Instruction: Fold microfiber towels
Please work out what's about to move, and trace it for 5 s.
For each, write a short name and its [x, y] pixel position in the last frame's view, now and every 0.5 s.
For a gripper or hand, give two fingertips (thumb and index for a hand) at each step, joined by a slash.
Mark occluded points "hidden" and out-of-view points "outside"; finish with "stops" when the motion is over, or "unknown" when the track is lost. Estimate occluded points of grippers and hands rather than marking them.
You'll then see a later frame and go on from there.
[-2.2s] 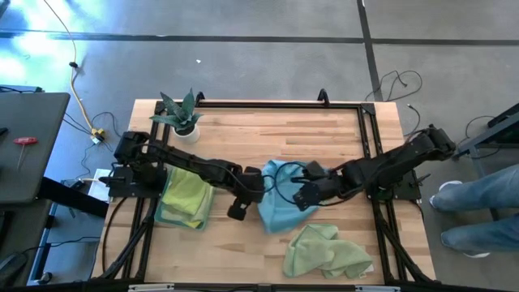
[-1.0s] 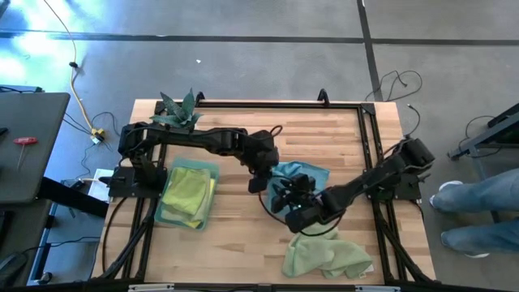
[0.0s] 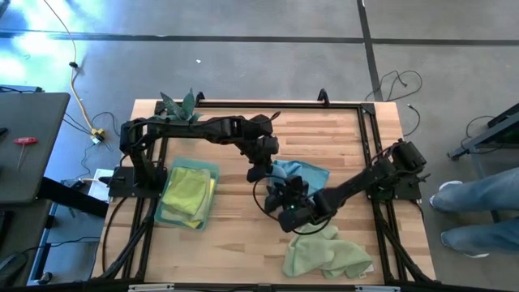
blue microfiber towel: [295, 191] [295, 191] [295, 191] [295, 191] [295, 190] [295, 190] [294, 189] [292, 187] [293, 185] [292, 183] [291, 177]
robot's left gripper: [276, 174]/[276, 174] [276, 172]/[276, 172] [278, 173]/[278, 173] [284, 172]/[284, 172] [282, 175]/[282, 175] [281, 174]/[281, 174] [269, 182]/[269, 182] [262, 191]/[262, 191] [267, 180]/[267, 180] [262, 182]/[262, 182] [256, 167]/[256, 167]
robot's right gripper: [267, 186]/[274, 183] [271, 190]/[276, 188] [279, 194]/[281, 193] [280, 193]/[281, 193] [283, 198]/[287, 197] [285, 198]/[285, 198] [280, 207]/[280, 207] [287, 208]/[287, 208] [301, 203]/[301, 203] [311, 193]/[311, 193] [321, 172]/[321, 172]

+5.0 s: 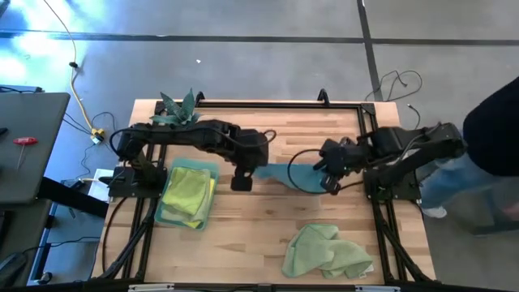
blue microfiber towel: [291, 177] [285, 150] [286, 132] [285, 122] [277, 160] [275, 177] [276, 174] stops
human hand: [504, 211]/[508, 218] [479, 143]/[482, 152] [472, 131]/[475, 139] [467, 121]/[471, 128] [478, 123]/[484, 130] [489, 125]/[492, 132] outside outside outside outside outside
robot's left gripper: [256, 167]/[256, 167] [259, 126]/[259, 126] [261, 92]/[261, 92] [259, 121]/[259, 121] [246, 187]/[246, 187] [248, 207]/[248, 207] [249, 184]/[249, 184] [248, 165]/[248, 165] [251, 161]/[251, 161] [246, 157]/[247, 161] [247, 147]/[249, 155]
robot's right gripper: [321, 172]/[321, 172] [324, 139]/[324, 139] [325, 106]/[325, 106] [319, 124]/[319, 124] [313, 187]/[313, 187] [314, 200]/[314, 200] [309, 172]/[309, 172] [308, 159]/[308, 159] [304, 155]/[304, 154] [303, 154]/[307, 146] [309, 169]/[315, 163]

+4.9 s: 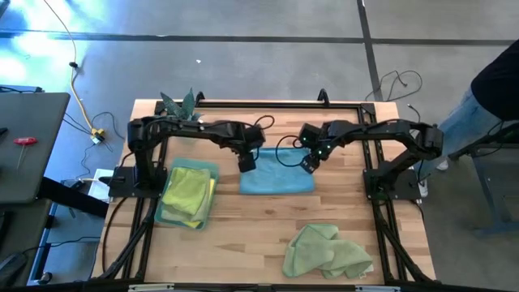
blue microfiber towel: [277, 171] [277, 171] [277, 171] [277, 171] [277, 171] [277, 170] [277, 169] [274, 168] [272, 167] [266, 169] [258, 171]
robot's left gripper: [247, 148]/[249, 156] [247, 169]/[247, 177] [251, 169]/[253, 178] [251, 167]/[253, 175] [251, 167]/[253, 175] [251, 166]/[254, 174] [252, 166]/[254, 174] [252, 168]/[255, 176] [252, 183]/[255, 191] [247, 189]/[249, 197] [233, 181]/[234, 191]
robot's right gripper: [309, 165]/[315, 158] [311, 189]/[318, 184] [306, 189]/[314, 190] [307, 192]/[315, 195] [305, 191]/[312, 195] [303, 189]/[310, 194] [306, 176]/[312, 181] [309, 173]/[311, 175] [307, 171]/[307, 171] [290, 169]/[290, 169] [257, 176]/[257, 176]

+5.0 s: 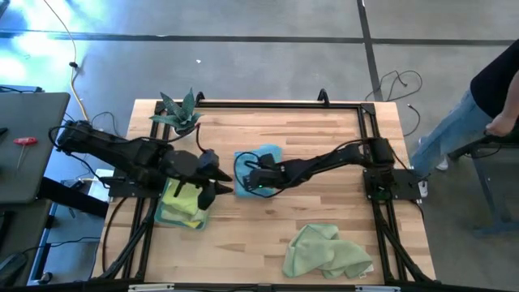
blue microfiber towel: [258, 171] [247, 177] [242, 179] [240, 180] [239, 180] [238, 180] [241, 180] [279, 180] stops
robot's left gripper: [233, 181]/[234, 191] [225, 183]/[226, 192] [224, 184]/[225, 193] [224, 185]/[224, 195] [223, 185]/[223, 194] [223, 184]/[223, 193] [223, 181]/[224, 191] [223, 179]/[224, 189] [231, 166]/[234, 176] [272, 182]/[273, 192] [274, 183]/[275, 191]
robot's right gripper: [257, 176]/[257, 176] [243, 181]/[243, 181] [229, 187]/[229, 187] [227, 189]/[227, 189] [222, 193]/[224, 192] [221, 193]/[229, 188] [246, 186]/[252, 177] [293, 183]/[294, 173] [297, 182]/[304, 172] [295, 195]/[304, 193] [297, 182]/[306, 181]

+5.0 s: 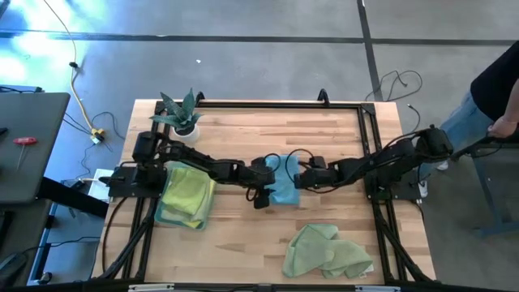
blue microfiber towel: [280, 179] [280, 179] [279, 179] [279, 179] [278, 179] [277, 179] [270, 177] [253, 171] [223, 165] [191, 177] [175, 193]
robot's left gripper: [274, 183]/[275, 191] [270, 185]/[271, 193] [270, 184]/[271, 193] [270, 184]/[270, 193] [269, 179]/[270, 187] [207, 177]/[208, 186] [189, 184]/[191, 194] [182, 185]/[185, 194] [179, 186]/[181, 194] [176, 182]/[177, 188] [173, 179]/[173, 185]
robot's right gripper: [297, 182]/[306, 181] [291, 178]/[299, 179] [287, 178]/[295, 178] [288, 178]/[292, 178] [288, 176]/[289, 176] [287, 177]/[287, 177] [276, 173]/[276, 173] [258, 165]/[258, 165] [226, 158]/[226, 158] [192, 169]/[192, 169] [175, 181]/[175, 181]

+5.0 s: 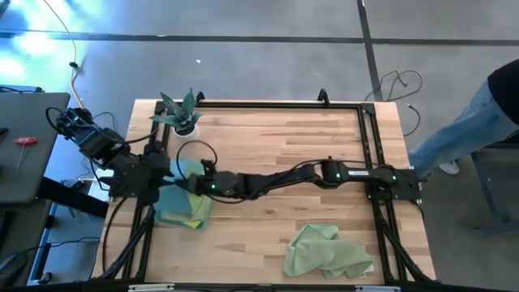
robot's left gripper: [173, 179]/[173, 185] [173, 177]/[173, 183] [173, 176]/[173, 183] [174, 175]/[174, 181] [177, 173]/[176, 179] [196, 176]/[197, 182] [225, 208]/[226, 217] [239, 218]/[240, 226] [244, 207]/[246, 215] [243, 209]/[245, 217] [243, 211]/[245, 219]
robot's right gripper: [175, 181]/[175, 181] [190, 195]/[190, 195] [193, 193]/[193, 193] [194, 197]/[201, 195] [212, 177]/[220, 170] [273, 211]/[276, 200] [306, 228]/[307, 217] [315, 232]/[313, 222] [308, 234]/[305, 224] [309, 238]/[307, 229] [308, 238]/[307, 231]

